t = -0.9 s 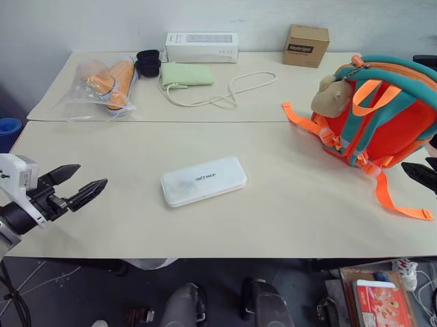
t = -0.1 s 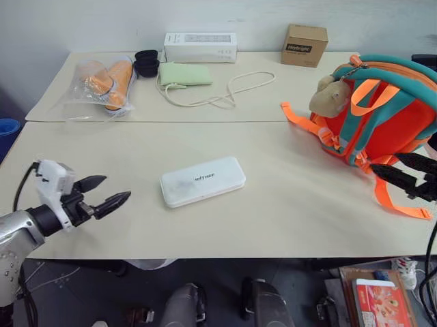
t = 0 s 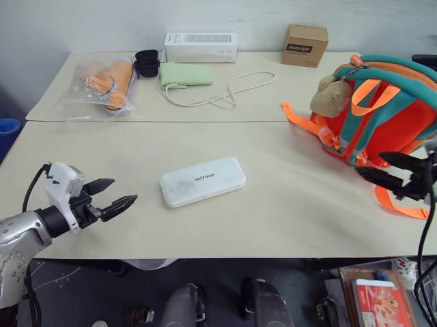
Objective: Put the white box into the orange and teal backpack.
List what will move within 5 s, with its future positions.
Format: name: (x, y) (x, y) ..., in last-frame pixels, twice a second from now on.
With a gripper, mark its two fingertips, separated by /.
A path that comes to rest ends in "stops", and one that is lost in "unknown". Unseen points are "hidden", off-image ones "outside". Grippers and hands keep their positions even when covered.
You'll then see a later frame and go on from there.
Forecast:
white flat box: (203, 181) (203, 181) (205, 180) (208, 178) (210, 178) (212, 175) (215, 172) (224, 150) (210, 127) (207, 120) (192, 106)
orange and teal backpack: (378, 112) (378, 112) (378, 112) (378, 112) (378, 112) (378, 112) (378, 112) (378, 112) (377, 111) (372, 106) (365, 106)
beige plush keychain: (331, 97) (331, 97) (331, 97) (331, 97) (331, 97) (331, 97) (331, 97) (331, 97) (330, 96) (325, 87) (311, 87)
left gripper: (115, 180)/(137, 196) (149, 191)/(154, 195) (155, 187)/(158, 190) (154, 180)/(160, 184) (163, 180)/(167, 181) (185, 178)/(190, 175) (190, 175)/(195, 172) (187, 156)/(192, 155) (175, 138)/(181, 137) (174, 132)/(180, 131) (165, 120)/(171, 119)
right gripper: (355, 168)/(378, 155) (281, 168)/(287, 164) (263, 175)/(266, 173) (259, 184)/(262, 182) (259, 181)/(261, 180) (255, 181)/(257, 180) (255, 184)/(257, 182) (281, 181)/(289, 178) (356, 150)/(382, 139) (333, 127)/(355, 119) (304, 123)/(326, 116)

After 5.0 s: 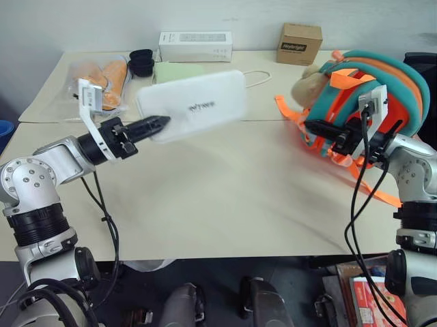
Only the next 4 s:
white flat box: (192, 106) (199, 91) (206, 87) (207, 103) (236, 135) hidden hidden hidden hidden
orange and teal backpack: (365, 106) (318, 144) (315, 155) (318, 155) (319, 157) (315, 155) (316, 154) (315, 154) (309, 155)
beige plush keychain: (311, 87) (259, 144) (268, 160) (270, 161) (274, 167) (260, 158) (258, 150) (251, 146) (207, 137)
left gripper: (165, 120)/(171, 119) (168, 104)/(176, 105) (164, 97)/(173, 102) (160, 106)/(170, 119) (205, 128)/(211, 144) (270, 130)/(276, 145) (240, 118)/(242, 152) (249, 125)/(256, 160) (210, 123)/(217, 145)
right gripper: (304, 123)/(326, 116) (305, 179)/(321, 153) (309, 193)/(321, 163) (311, 195)/(323, 165) (312, 198)/(325, 168) (292, 195)/(307, 167) (291, 192)/(307, 165) (290, 191)/(306, 165) (295, 196)/(310, 172)

